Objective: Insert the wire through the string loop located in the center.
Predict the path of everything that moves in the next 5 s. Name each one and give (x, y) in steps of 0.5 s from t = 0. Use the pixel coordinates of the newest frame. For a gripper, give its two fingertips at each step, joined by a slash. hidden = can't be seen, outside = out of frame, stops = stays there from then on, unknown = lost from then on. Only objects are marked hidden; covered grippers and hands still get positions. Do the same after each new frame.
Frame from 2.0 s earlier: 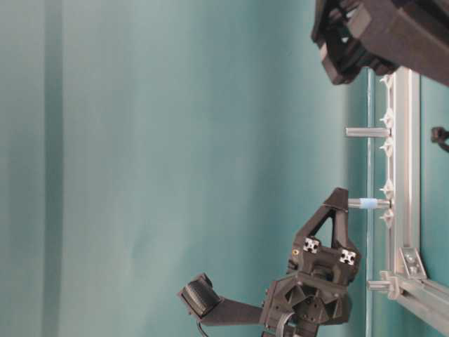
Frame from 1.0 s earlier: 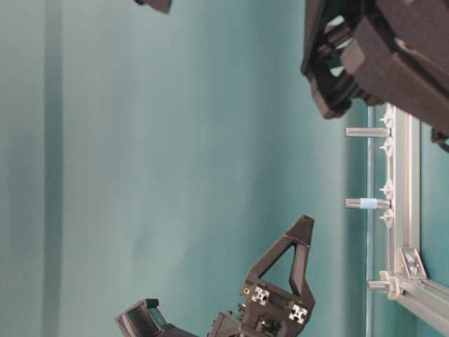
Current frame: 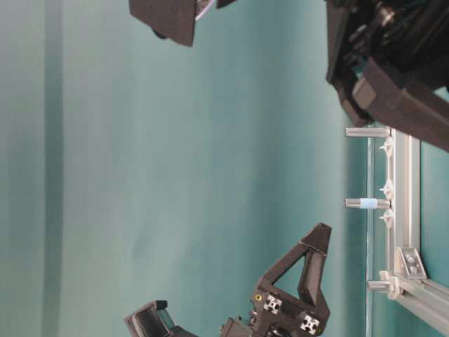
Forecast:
left gripper: (326, 225)/(323, 224) (331, 228)/(328, 226) (334, 230)/(331, 228) (338, 233)/(335, 231) (341, 234)/(337, 232) stops

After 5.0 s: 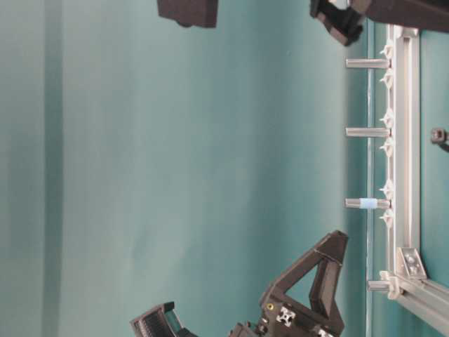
left gripper: (344, 234)/(339, 231) (346, 236)/(336, 236) (347, 237)/(336, 237) (347, 237)/(336, 237) (347, 237)/(336, 237) (347, 237)/(337, 237) (347, 237)/(337, 237) (355, 240)/(344, 239) (378, 246)/(362, 241) (398, 248)/(376, 238) (400, 242)/(379, 231)

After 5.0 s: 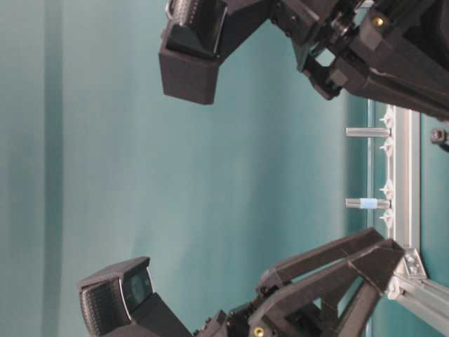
left gripper: (398, 244)/(377, 232) (429, 206)/(410, 203) (448, 183)/(429, 186) outside outside outside outside outside outside outside outside

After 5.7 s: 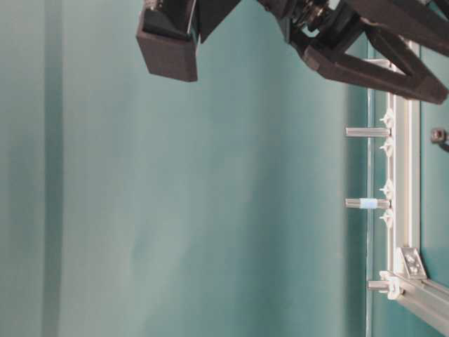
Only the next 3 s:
right gripper: (443, 98)/(448, 65) (443, 98)/(448, 65) (443, 98)/(448, 65) (444, 97)/(448, 64) (430, 97)/(442, 64) (365, 87)/(401, 56) (326, 49)/(350, 16)

